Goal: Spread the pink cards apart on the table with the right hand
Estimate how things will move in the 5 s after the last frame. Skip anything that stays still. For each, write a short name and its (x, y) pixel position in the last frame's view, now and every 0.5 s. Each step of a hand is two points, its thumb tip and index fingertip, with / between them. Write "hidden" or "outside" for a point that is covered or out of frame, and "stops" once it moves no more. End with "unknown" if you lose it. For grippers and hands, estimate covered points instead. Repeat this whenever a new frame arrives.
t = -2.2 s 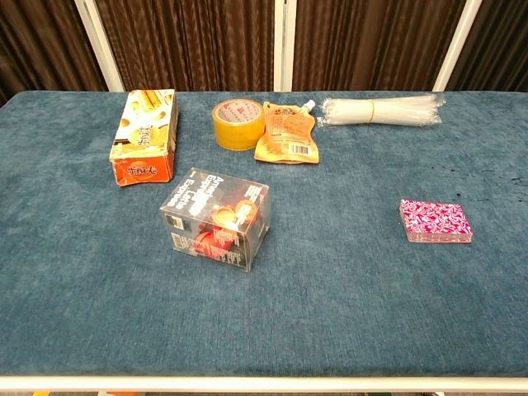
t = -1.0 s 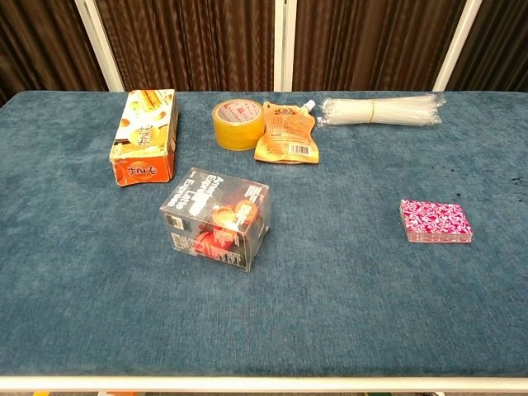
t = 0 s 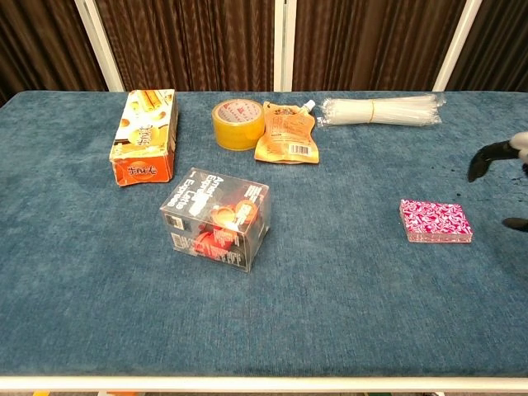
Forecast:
pink patterned card stack: (436, 219) (436, 219) (436, 219) (436, 219) (436, 219) (436, 220) (435, 220) (435, 216) (418, 195) (386, 181) (370, 185)
right robot hand: (504, 222)/(471, 179) (468, 236)/(444, 187) (452, 240)/(431, 194) (444, 241)/(427, 198) (441, 242)/(427, 202) (439, 241)/(428, 204) (439, 239)/(429, 204) (439, 235)/(428, 199) (421, 212)/(412, 178) (388, 197)/(380, 165) (372, 201)/(363, 169)

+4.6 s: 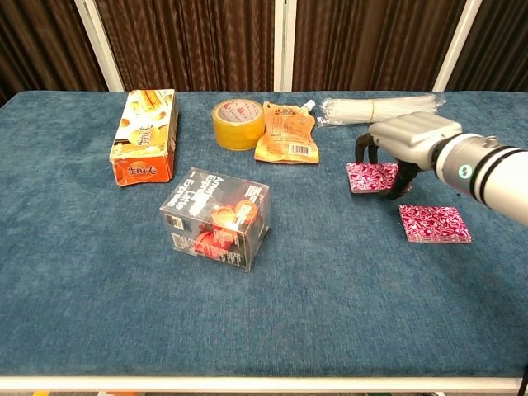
pink patterned card stack: (379, 178) (368, 186) stops
pink patterned card stack: (435, 224) (435, 224) (435, 224) (435, 224) (435, 224) (435, 224) (435, 224) (435, 224) (435, 221) (440, 208) (470, 177)
right robot hand: (380, 194)/(373, 163) (370, 203)/(361, 171) (379, 190)/(362, 148) (430, 217)/(410, 178) (459, 237)/(437, 200) (453, 242)/(431, 205) (446, 242)/(426, 205) (443, 242)/(428, 207) (443, 239)/(430, 204) (448, 225)/(436, 190) (475, 194)/(468, 161)

